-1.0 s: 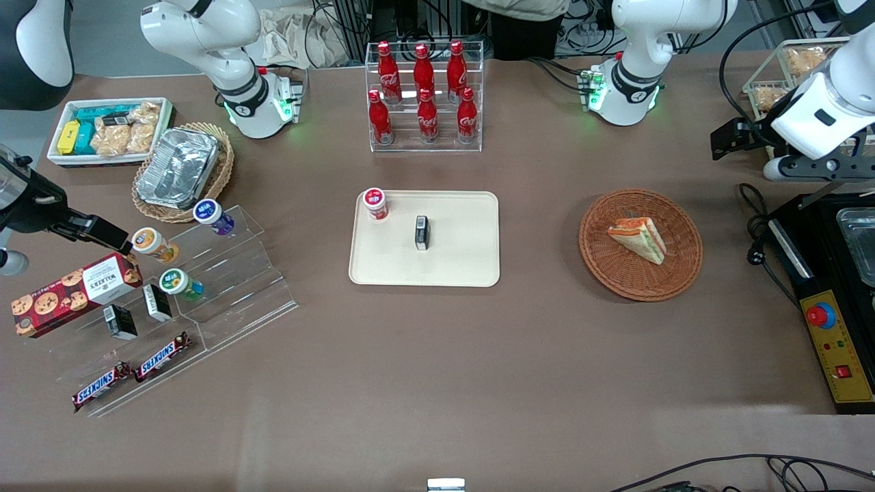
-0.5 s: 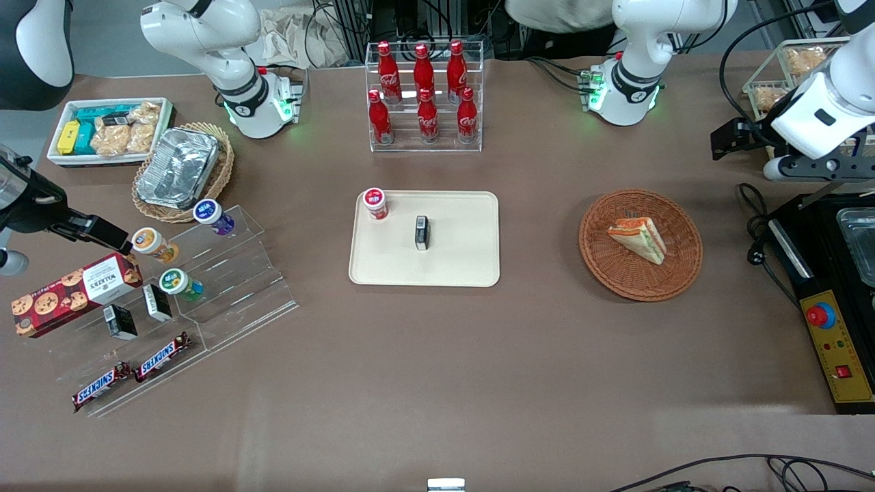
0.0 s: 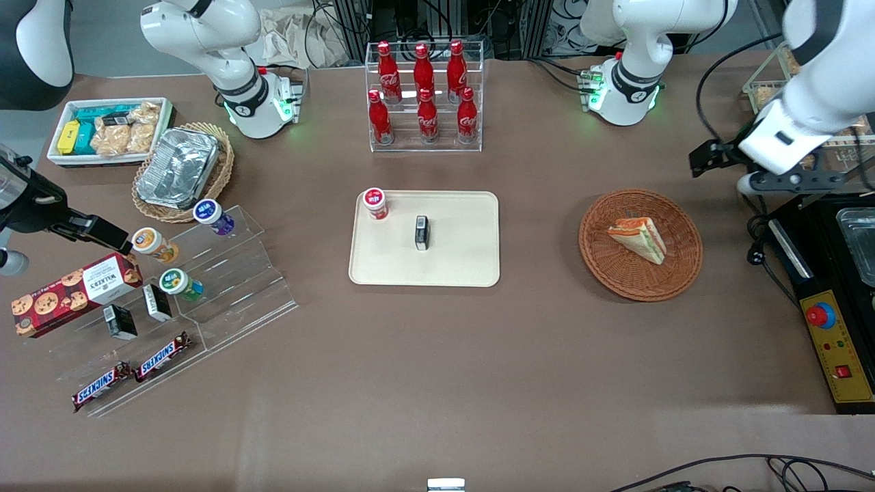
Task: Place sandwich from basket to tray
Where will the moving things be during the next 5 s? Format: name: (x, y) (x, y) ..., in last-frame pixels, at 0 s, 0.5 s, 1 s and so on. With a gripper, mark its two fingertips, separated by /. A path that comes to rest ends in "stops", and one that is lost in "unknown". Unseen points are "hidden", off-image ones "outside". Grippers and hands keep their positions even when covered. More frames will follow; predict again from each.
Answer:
wrapped triangular sandwich: (640, 239) (640, 239) (640, 239) (640, 239) (640, 239) (641, 239) (643, 239) (665, 214) (689, 188) (619, 194) (533, 216)
gripper: (695, 173)/(744, 171) (663, 204)/(701, 192) (655, 230)/(683, 207) (643, 245)/(664, 220) (641, 244)/(660, 218) (631, 244)/(647, 223) (638, 239)/(644, 231) (679, 213)/(684, 207) (686, 179)/(693, 174) (608, 167)/(616, 164) (518, 191)/(525, 189)

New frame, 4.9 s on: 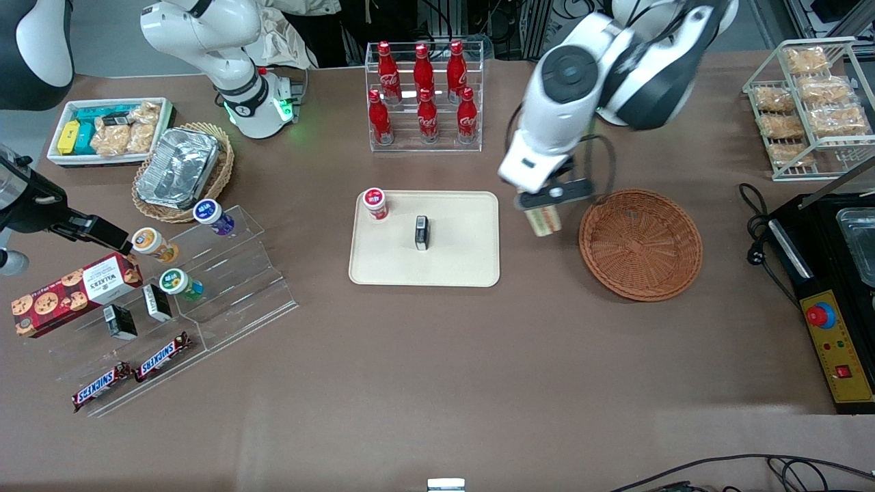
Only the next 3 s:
wrapped triangular sandwich: (541, 213) (487, 231) (472, 239) (478, 246) stops
gripper: (531, 186)/(539, 184) (475, 207)/(481, 207) (464, 217)/(470, 217) (470, 228)/(476, 228) (465, 232)/(480, 231) (484, 231)/(524, 225) (581, 206)/(630, 200)

